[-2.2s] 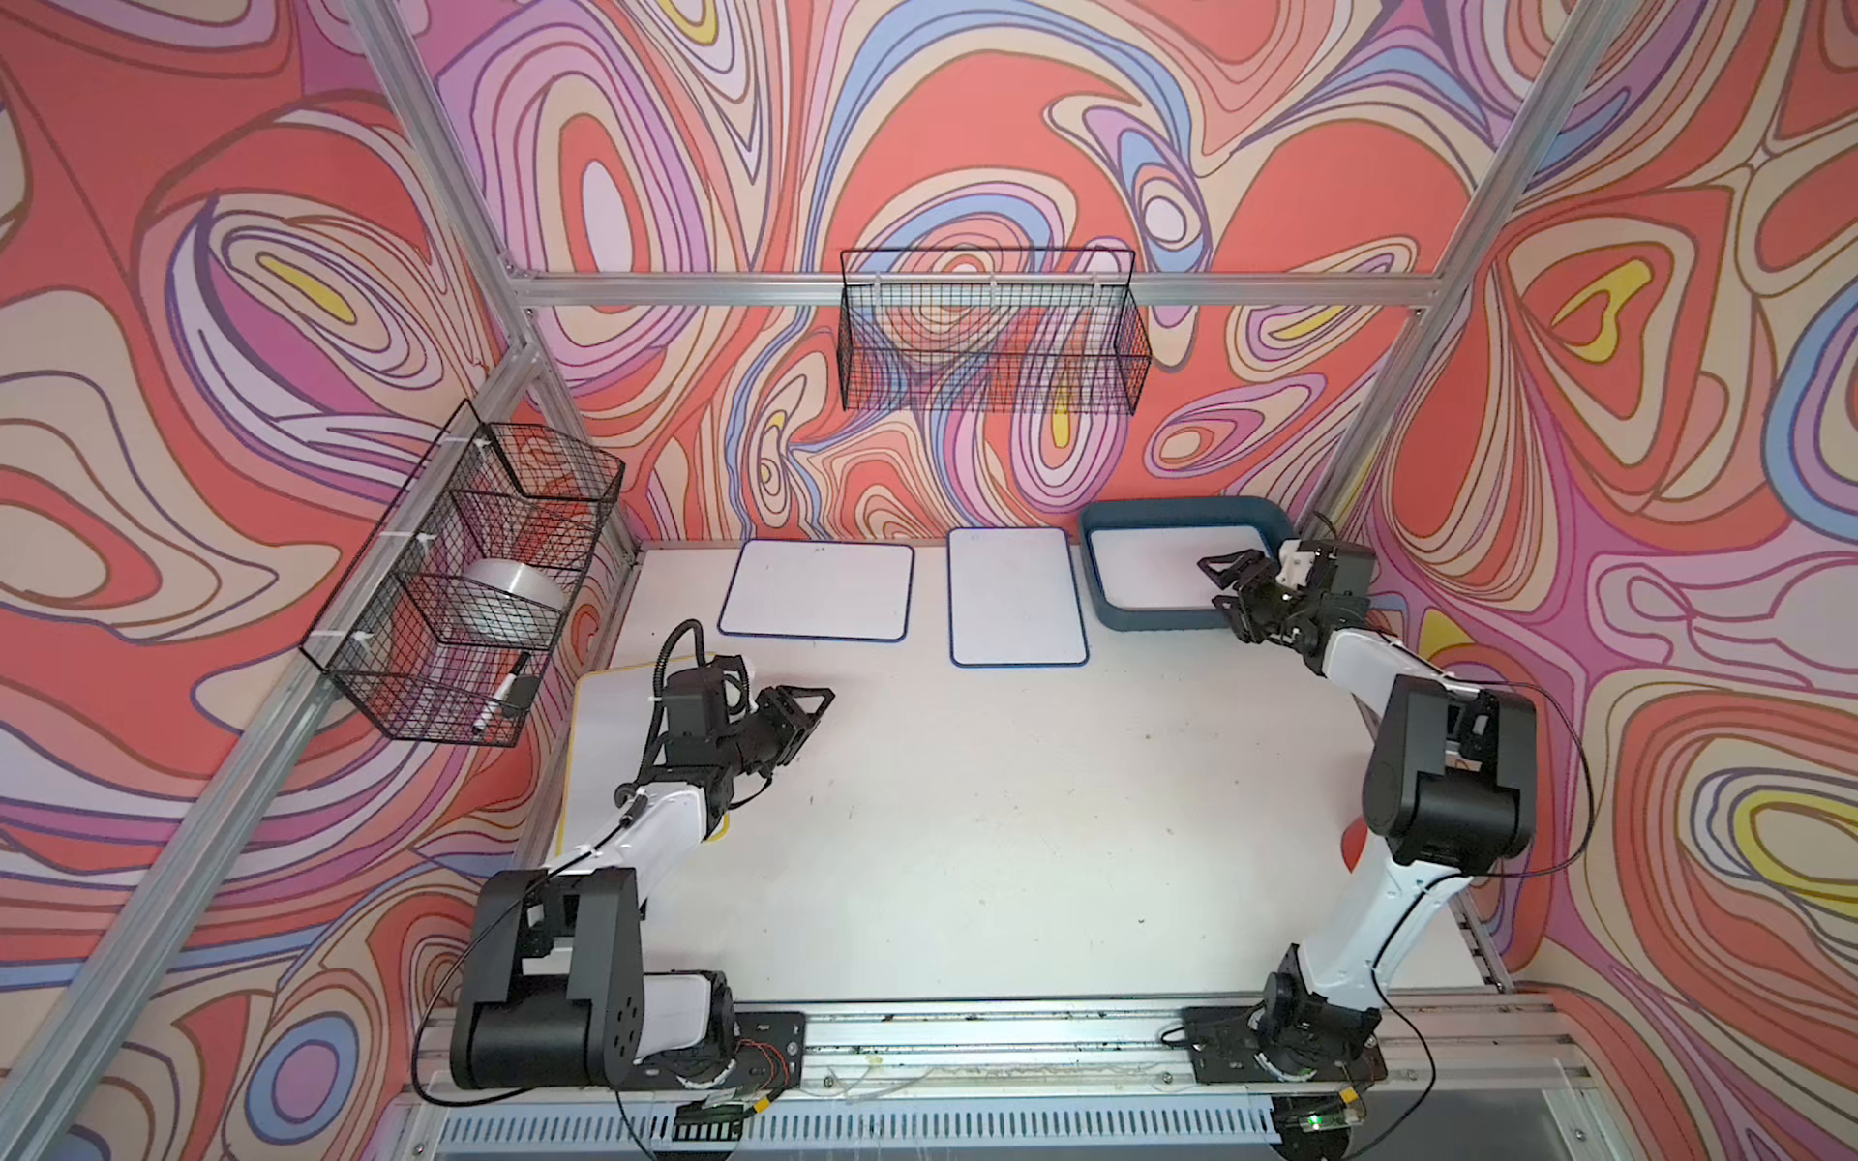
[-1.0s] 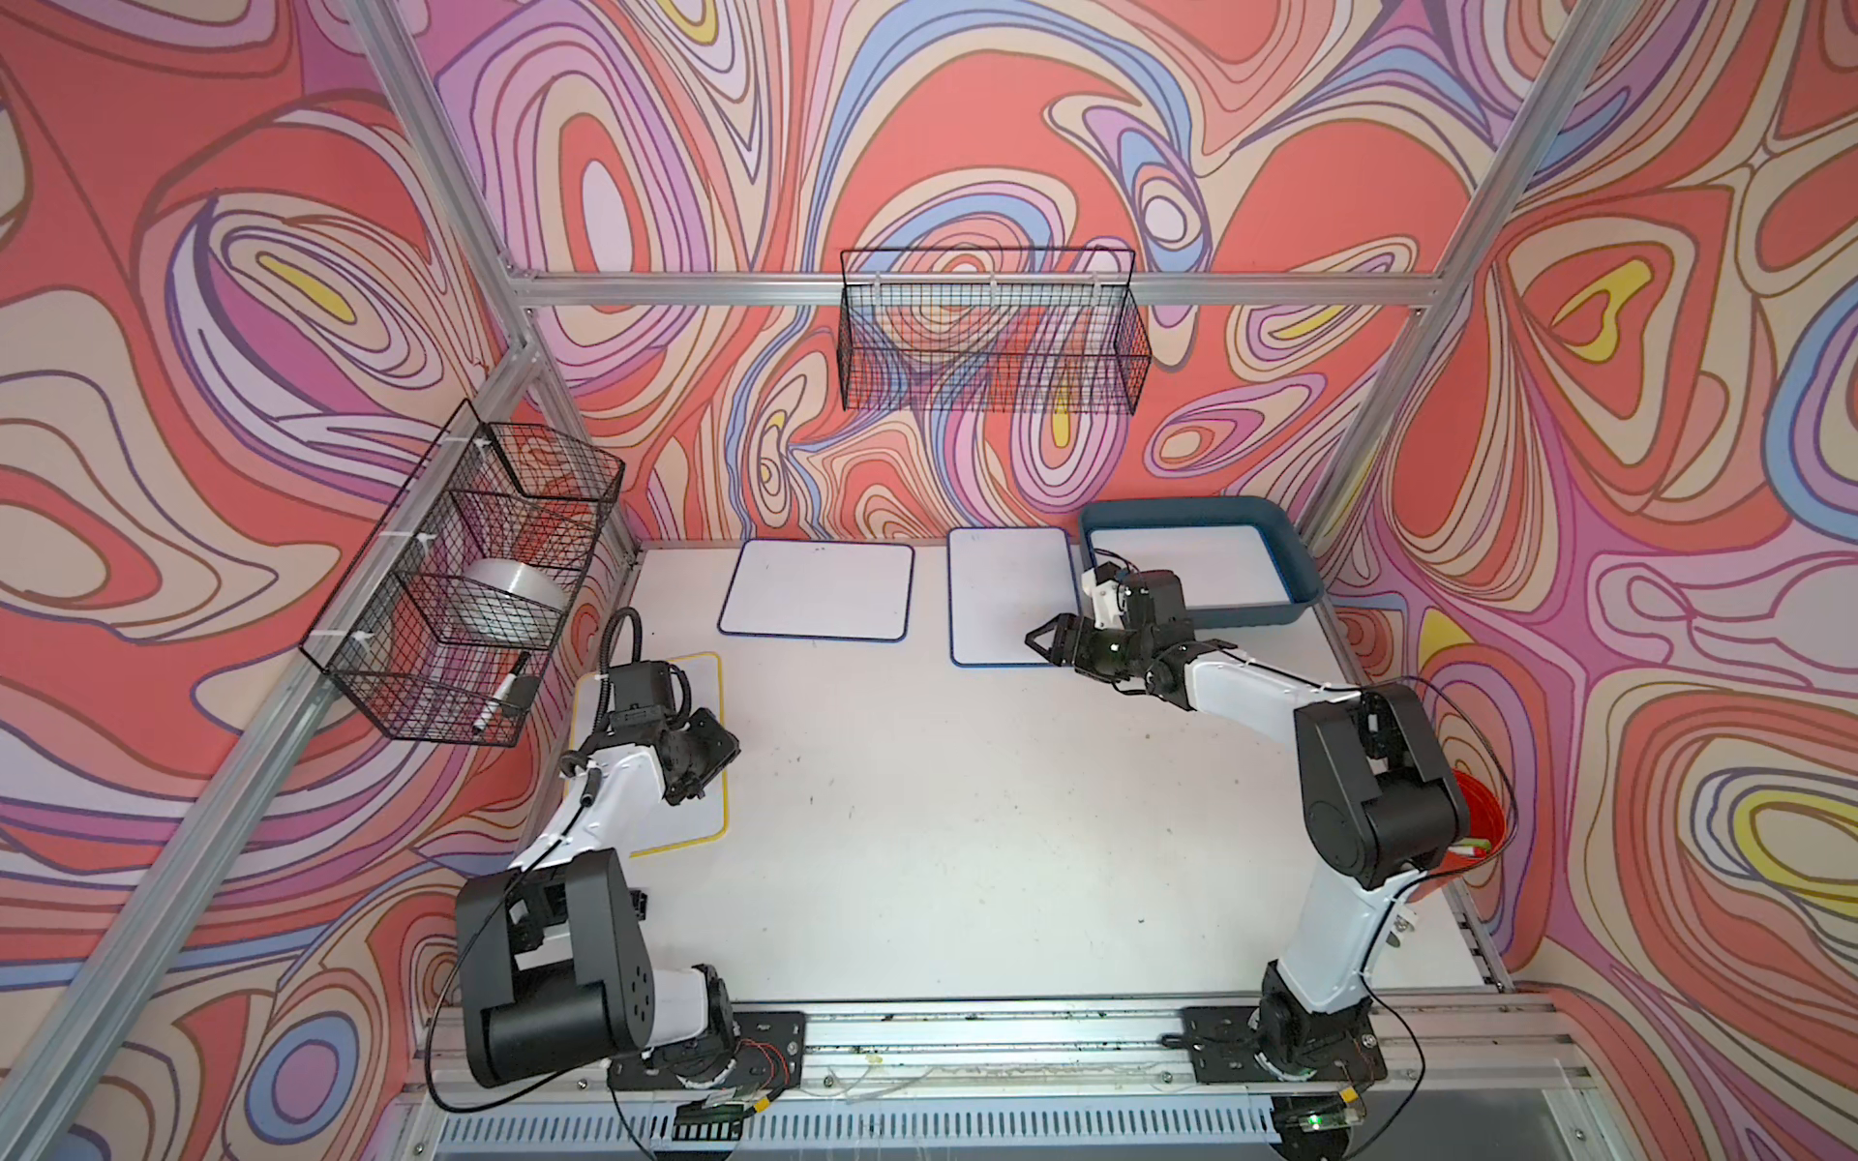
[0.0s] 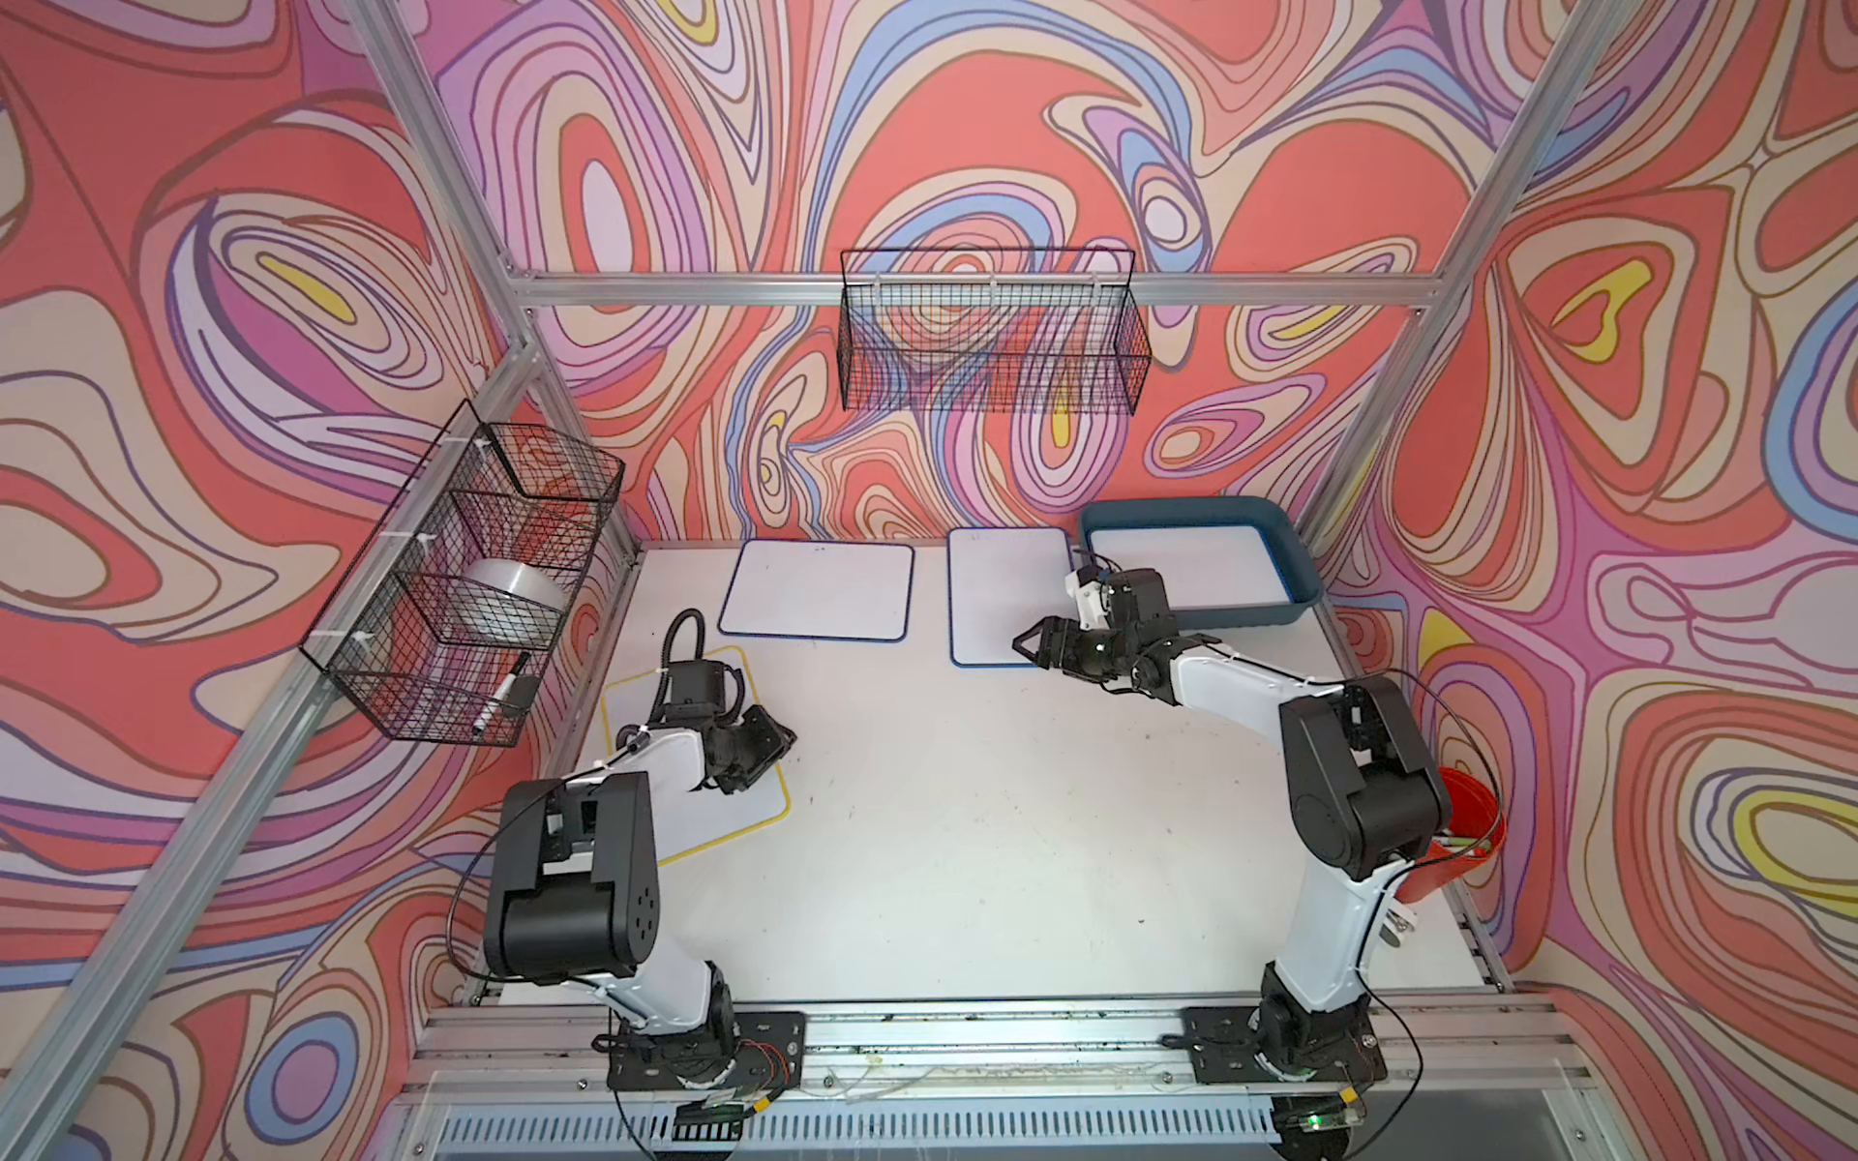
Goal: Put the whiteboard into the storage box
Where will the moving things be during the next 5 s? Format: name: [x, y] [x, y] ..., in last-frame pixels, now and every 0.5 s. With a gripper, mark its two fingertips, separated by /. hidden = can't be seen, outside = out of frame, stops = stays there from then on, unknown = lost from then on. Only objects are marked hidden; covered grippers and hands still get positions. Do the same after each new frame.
yellow-framed whiteboard: [697, 758] [776, 764] [839, 769] [839, 769] [839, 769] [851, 763] [854, 765] [857, 768] [860, 768] stops
robot's left gripper: [772, 758]/[790, 742] [901, 778]/[919, 765] [905, 762]/[927, 750] [756, 786]/[777, 764] [765, 806]/[782, 783] [771, 785]/[786, 763] [766, 774]/[781, 753] [764, 774]/[780, 753] [776, 781]/[792, 760] [781, 780]/[797, 760] [786, 763]/[804, 743]
robot's right gripper: [1016, 643]/[1047, 654] [997, 652]/[1028, 662] [996, 657]/[1028, 667] [943, 686]/[973, 692] [892, 685]/[921, 690] [880, 701]/[906, 708] [892, 712]/[915, 729] [892, 711]/[917, 731] [903, 717]/[936, 724] [896, 704]/[924, 717] [905, 677]/[924, 702]

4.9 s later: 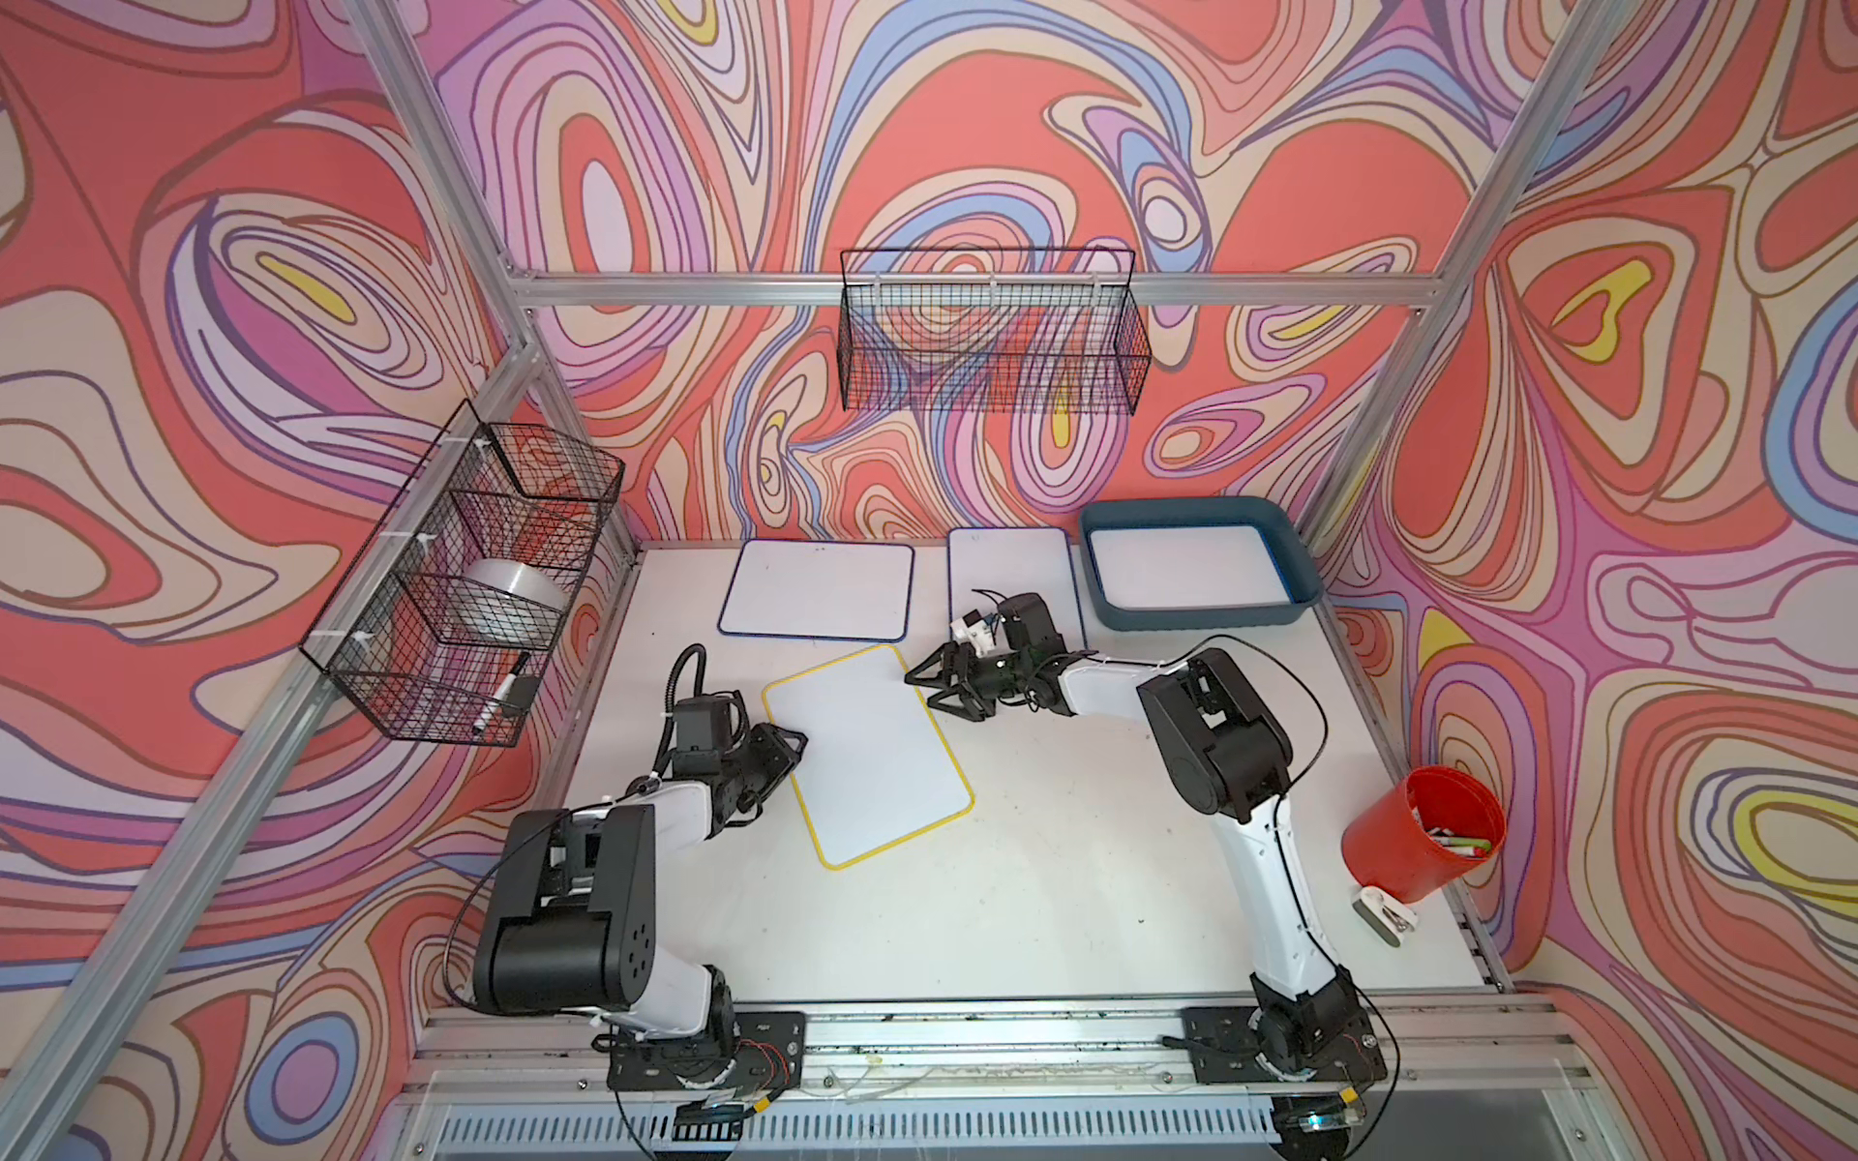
robot's left gripper: [787, 763]/[804, 744] [815, 761]/[831, 743] [816, 765]/[833, 747] [809, 779]/[829, 760] [820, 779]/[841, 761] [819, 779]/[840, 760] [812, 788]/[833, 768] [809, 794]/[830, 774] [805, 799]/[827, 779] [808, 799]/[825, 780] [827, 805]/[842, 786]
robot's right gripper: [904, 679]/[924, 703] [863, 706]/[878, 732] [929, 672]/[958, 687] [943, 692]/[978, 698] [922, 697]/[953, 706] [921, 687]/[948, 703] [923, 700]/[948, 720] [935, 727]/[960, 751] [930, 706]/[951, 732] [925, 686]/[941, 712] [929, 673]/[945, 697]

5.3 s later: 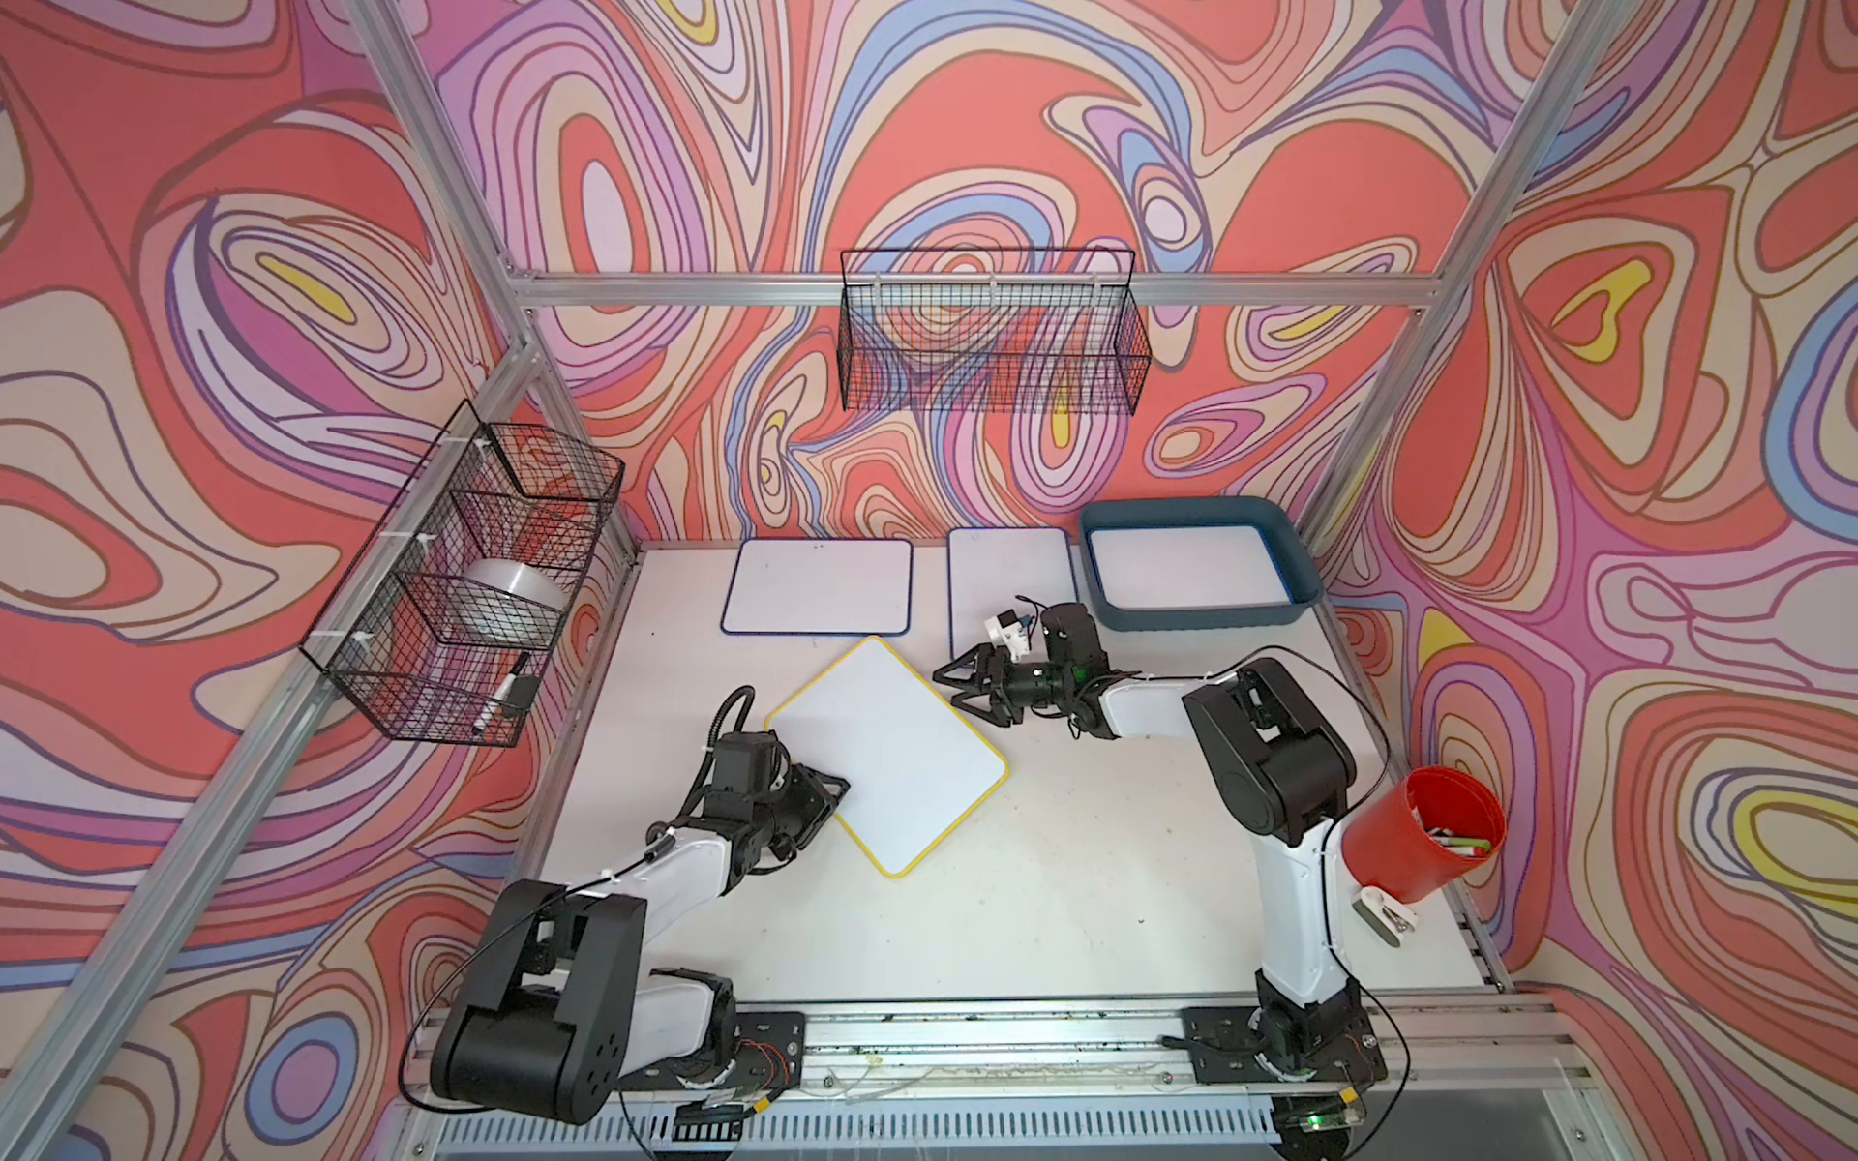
robot's left gripper: [831, 808]/[846, 789] [835, 817]/[849, 798] [834, 835]/[852, 813] [793, 791]/[828, 765] [795, 708]/[826, 687] [795, 718]/[828, 700] [801, 738]/[833, 720] [781, 666]/[813, 649] [784, 689]/[815, 673] [787, 712]/[817, 696] [805, 732]/[835, 716]
robot's right gripper: [932, 678]/[948, 703] [937, 692]/[954, 717] [932, 709]/[953, 733] [943, 755]/[972, 771] [979, 824]/[1010, 840] [961, 799]/[990, 816] [974, 748]/[997, 771] [975, 745]/[998, 765] [976, 755]/[1000, 775] [969, 745]/[993, 768] [990, 710]/[1012, 735]

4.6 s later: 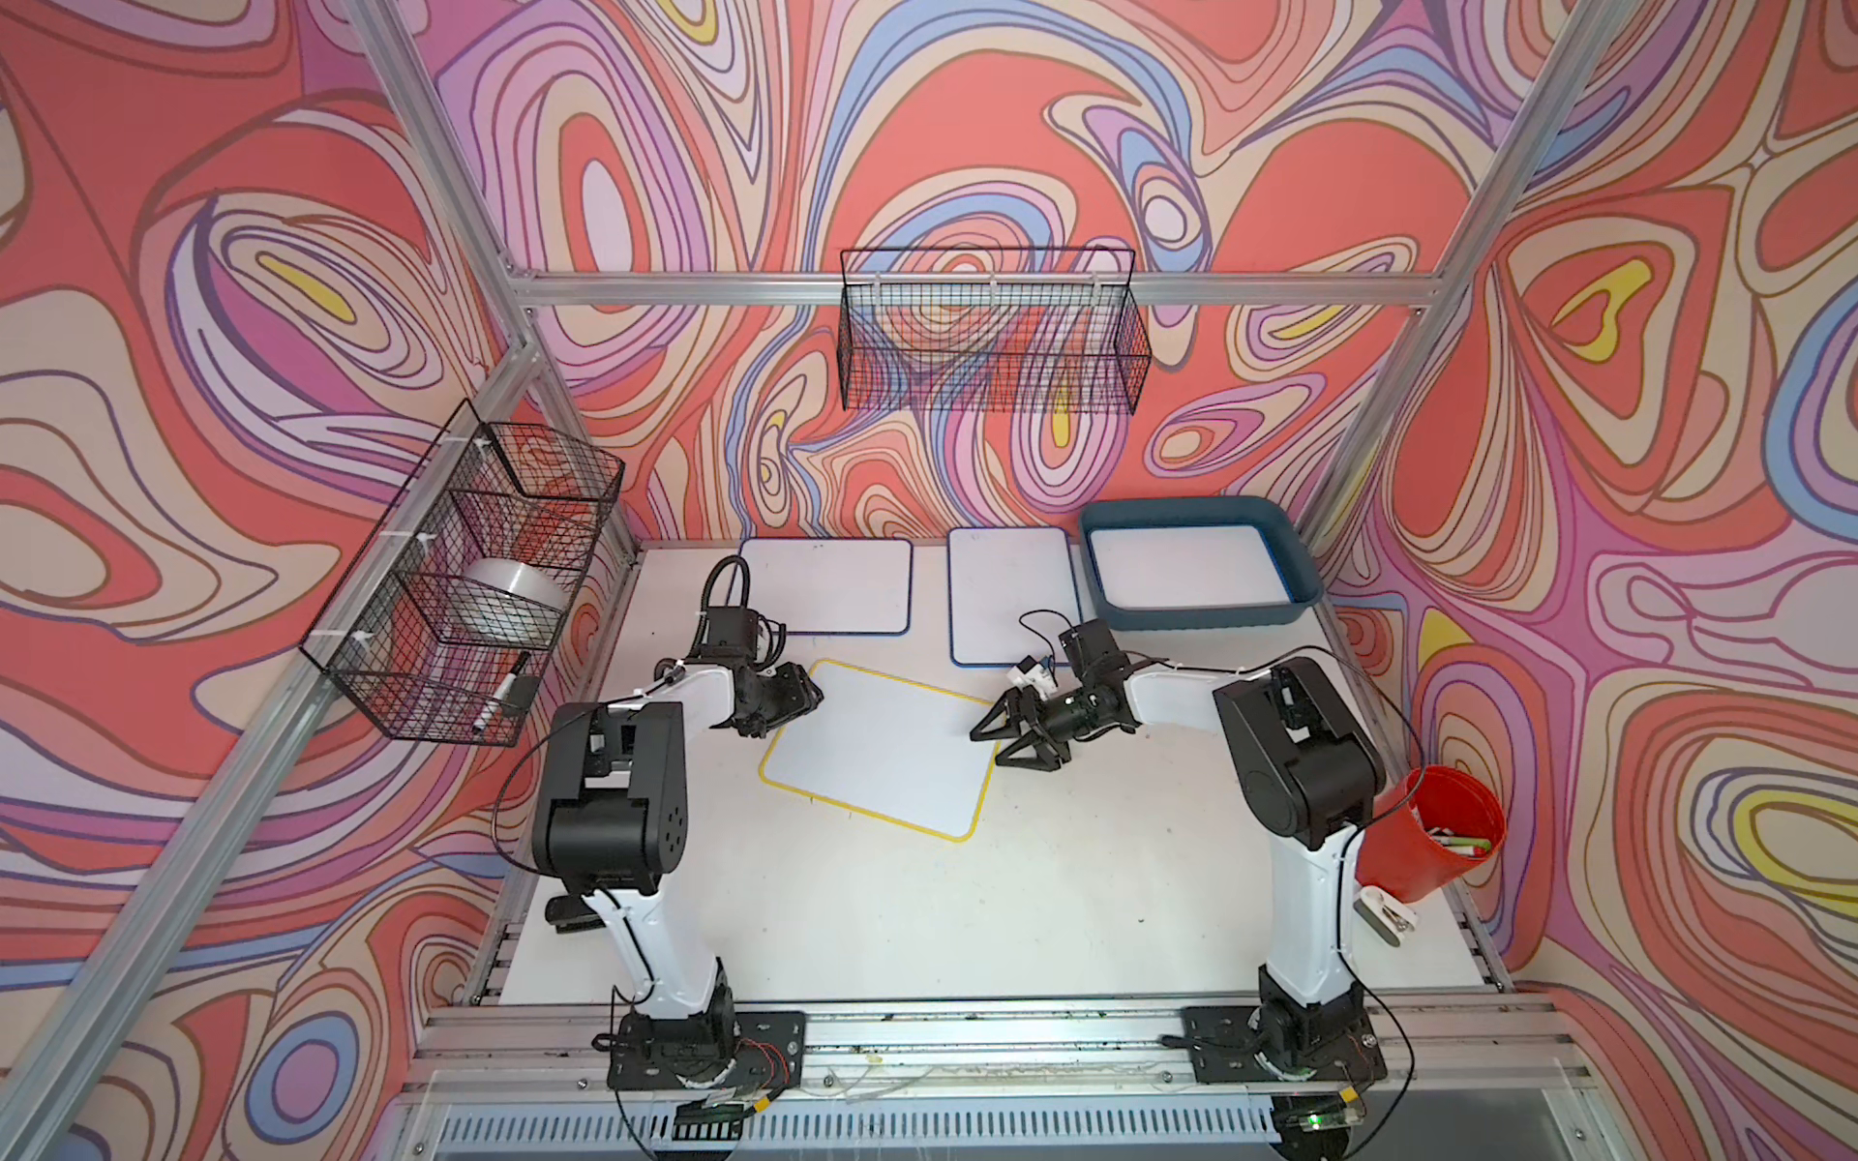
yellow-framed whiteboard: [883, 749] [903, 740] [906, 737] [904, 733] [903, 727] [905, 723] [916, 711] [934, 701] stops
robot's left gripper: [790, 716]/[820, 701] [805, 733]/[835, 717] [808, 726]/[838, 710] [808, 726]/[837, 710] [805, 728]/[834, 712] [802, 736]/[831, 720] [817, 757]/[846, 741] [857, 782]/[883, 766] [863, 789]/[889, 772] [874, 812]/[902, 797] [860, 824]/[888, 809]
robot's right gripper: [972, 737]/[996, 761] [991, 709]/[1012, 735] [992, 711]/[1013, 737] [991, 704]/[1010, 732] [990, 693]/[1009, 719] [990, 689]/[1007, 713] [990, 633]/[1000, 652] [997, 604]/[1005, 618] [1002, 602]/[1008, 619] [981, 640]/[987, 666] [977, 679]/[994, 698]

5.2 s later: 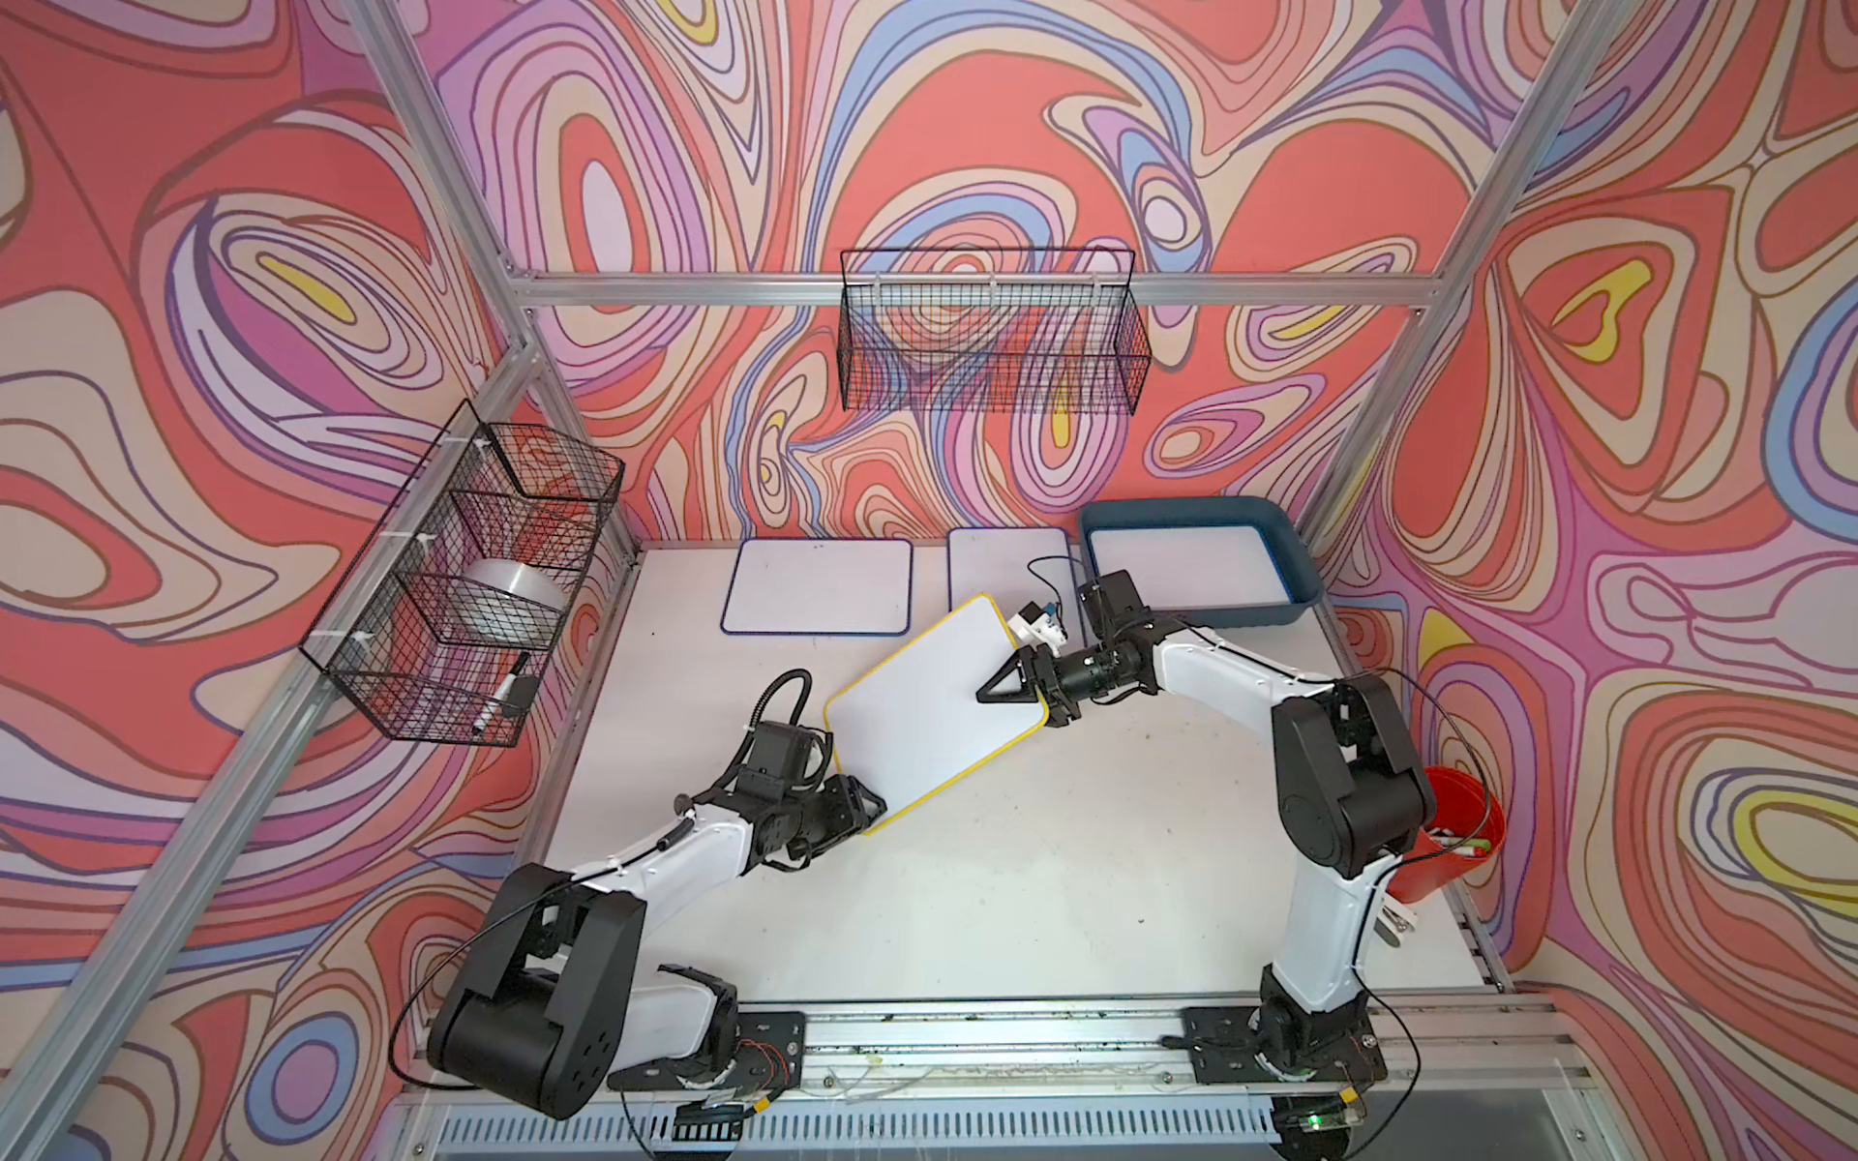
yellow-framed whiteboard: [938, 711] [941, 723] [952, 703] [993, 638] [1000, 611] [996, 615] [984, 615] [984, 615] [986, 615] [981, 604] [1021, 571]
robot's left gripper: [849, 826]/[877, 810] [848, 825]/[876, 809] [841, 819]/[869, 803] [818, 805]/[847, 787] [849, 681]/[865, 662] [856, 665]/[869, 647] [880, 637]/[888, 623] [885, 636]/[887, 632] [891, 617]/[891, 617] [886, 615]/[886, 615] [929, 591]/[929, 591]
robot's right gripper: [980, 697]/[999, 715] [993, 700]/[1007, 714] [1008, 704]/[1009, 706] [1057, 653]/[1058, 654] [1073, 625]/[1074, 626] [1070, 630]/[1070, 631] [1061, 630]/[1061, 632] [1063, 632]/[1063, 634] [1064, 637]/[1067, 651] [1103, 635]/[1112, 650] [1118, 637]/[1129, 652]

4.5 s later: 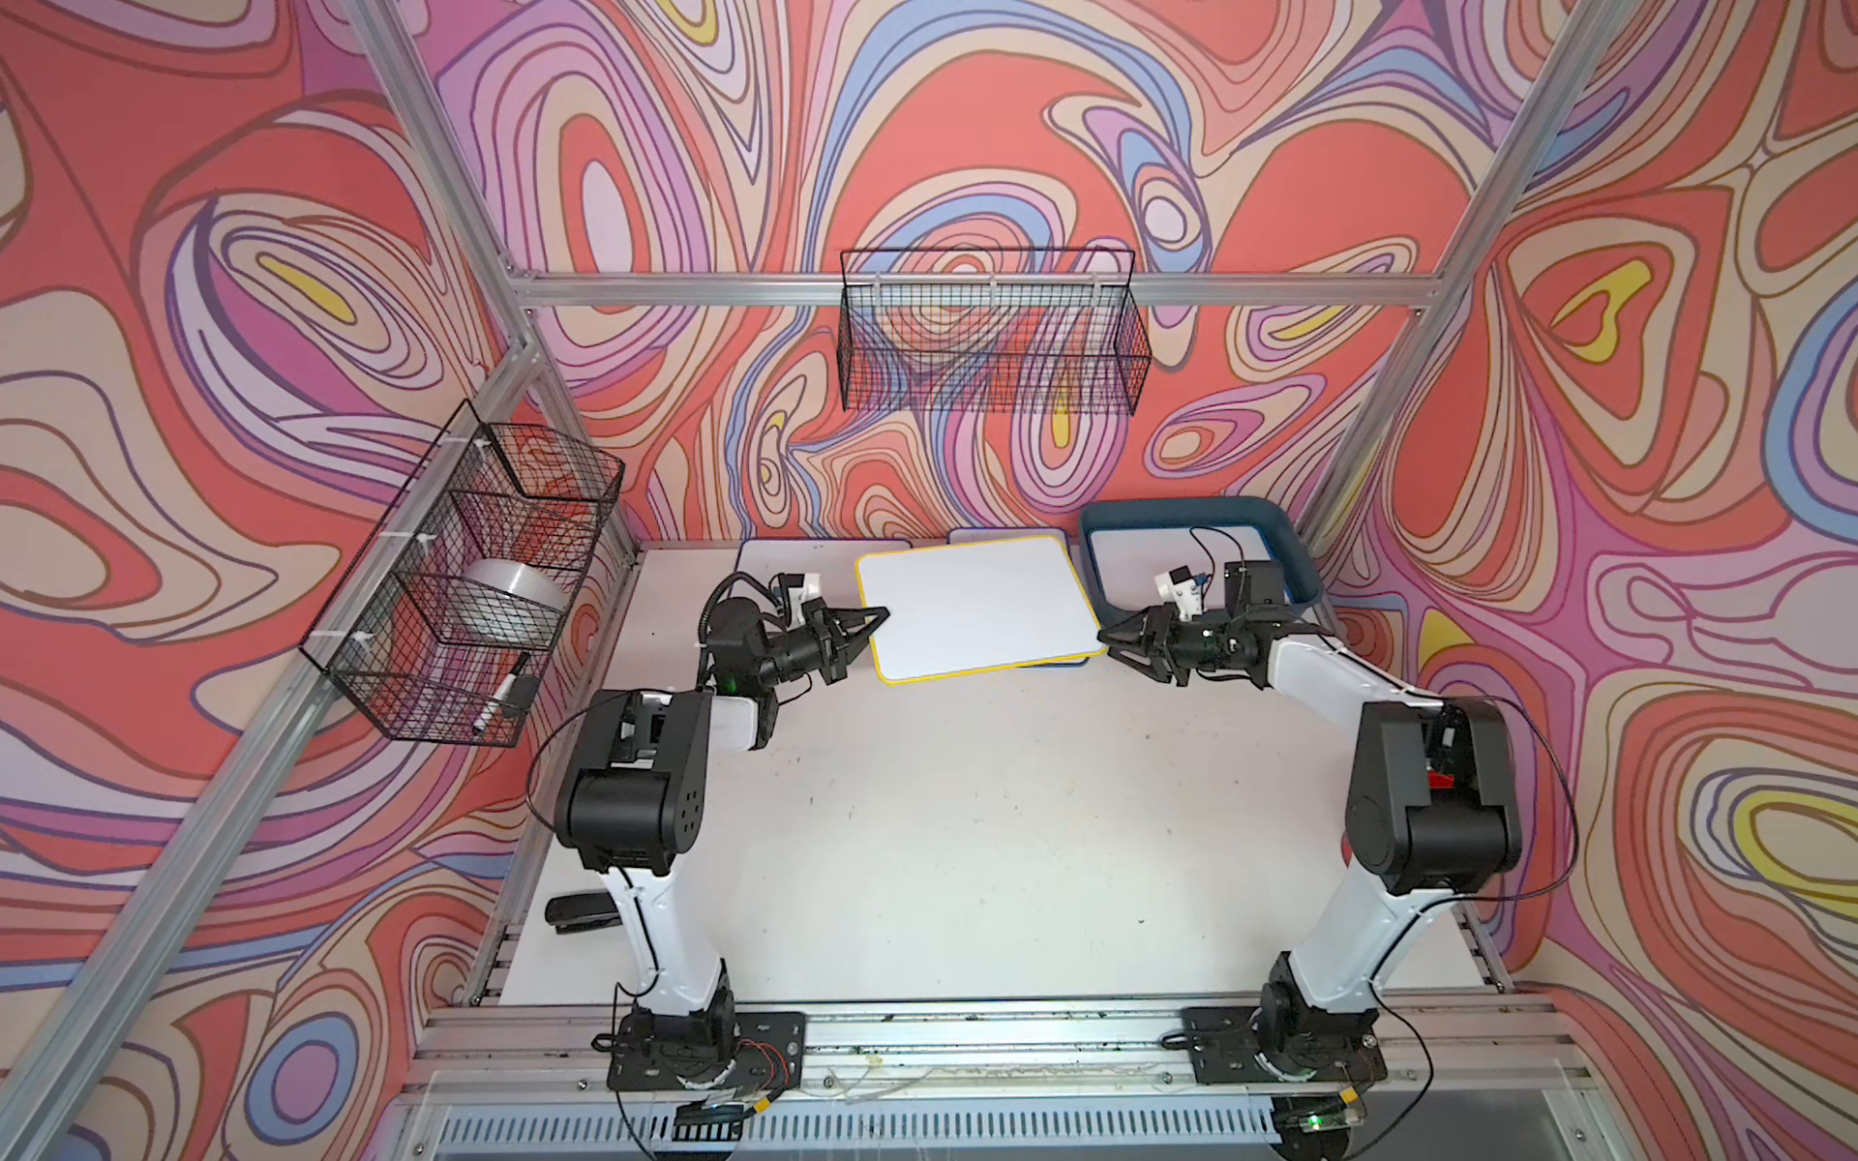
yellow-framed whiteboard: [978, 607] [1019, 573] [1058, 547] [1092, 554] [1124, 556] [1145, 555] [1161, 557] [1161, 557] [1164, 557] [1191, 561] [1202, 563]
robot's left gripper: [887, 617]/[887, 617] [924, 593]/[924, 593] [991, 552]/[991, 552] [1033, 553]/[1033, 553] [1065, 563]/[1065, 562] [1061, 576]/[1072, 561] [1041, 600]/[1056, 582] [971, 633]/[988, 616] [956, 675]/[973, 659] stops
robot's right gripper: [1100, 636]/[1109, 651] [1118, 637]/[1129, 652] [1126, 632]/[1137, 646] [1125, 640]/[1135, 655] [1124, 647]/[1135, 661] [1125, 648]/[1136, 663] [1121, 654]/[1134, 669] [1061, 602]/[1076, 615] [1041, 577]/[1060, 586] [1074, 581]/[1093, 589] [1071, 591]/[1089, 600]

